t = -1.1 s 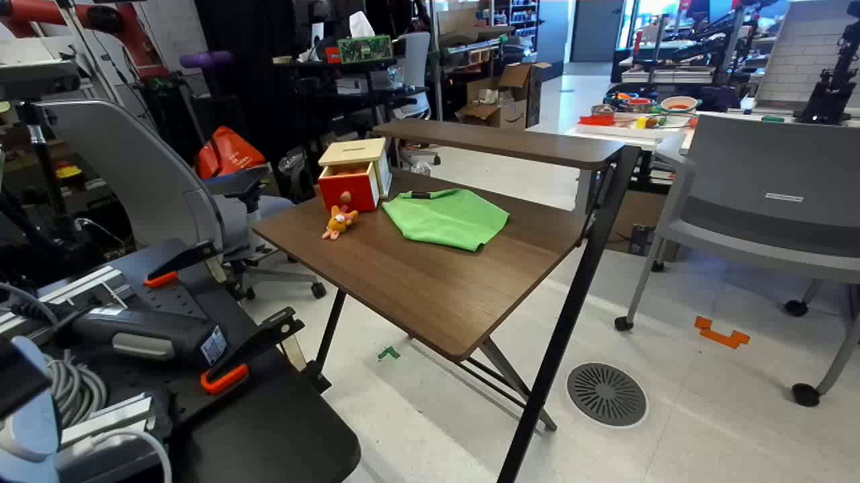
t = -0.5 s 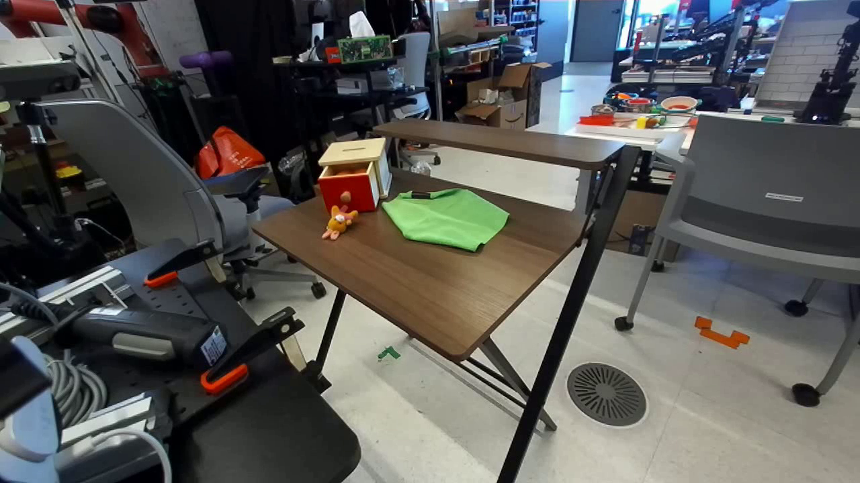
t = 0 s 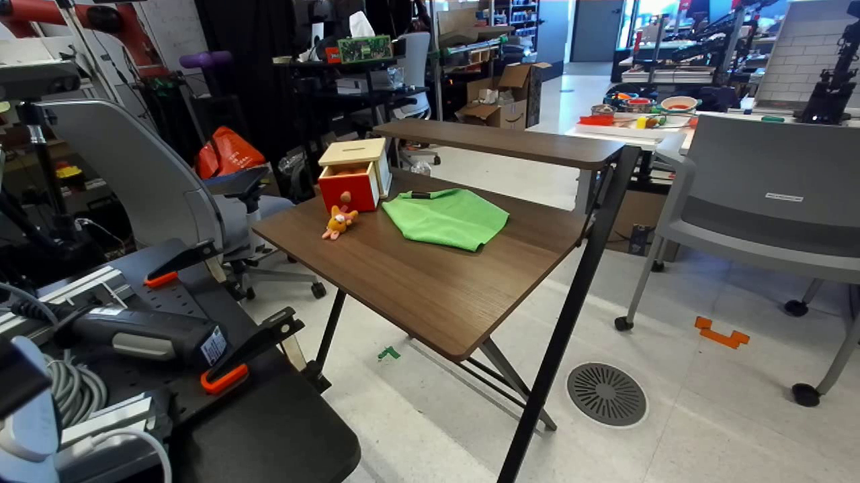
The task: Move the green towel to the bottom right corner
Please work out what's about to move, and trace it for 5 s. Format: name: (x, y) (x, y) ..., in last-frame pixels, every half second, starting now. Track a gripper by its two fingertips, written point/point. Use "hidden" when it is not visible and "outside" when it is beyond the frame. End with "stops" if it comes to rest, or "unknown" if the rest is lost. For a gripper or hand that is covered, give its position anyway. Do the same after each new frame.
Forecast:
green towel: (447, 219) (447, 219) (447, 219) (447, 219) (447, 219) (447, 219) (447, 219) (452, 225) (461, 238) (470, 251) (468, 272)
gripper: outside outside (197, 29)/(184, 27) (291, 122)/(276, 108) (368, 166)/(354, 148) (416, 186)/(408, 167) (436, 211)/(431, 192) (443, 222)/(440, 205) (453, 235)/(450, 217) (459, 258)/(458, 238) (458, 292)/(459, 268)

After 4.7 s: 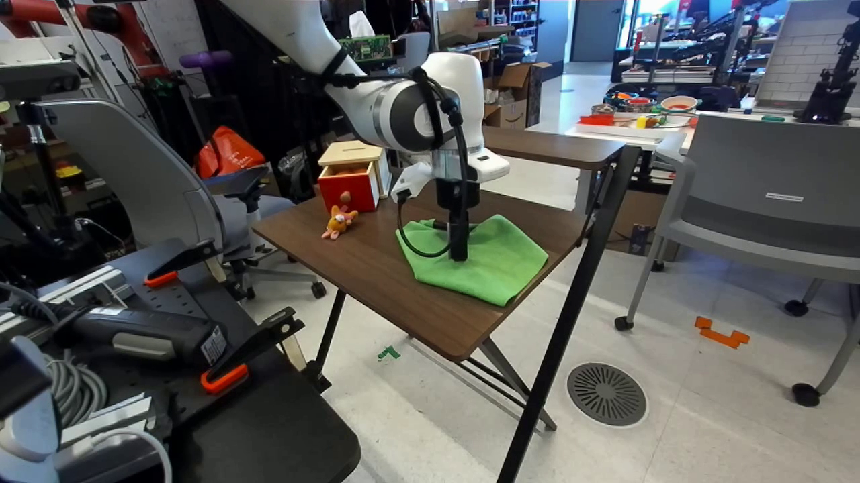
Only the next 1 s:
green towel: (474, 258) (463, 284) (451, 311)
gripper: (460, 272)/(460, 250) (446, 311)/(449, 284) (441, 302)/(446, 272)

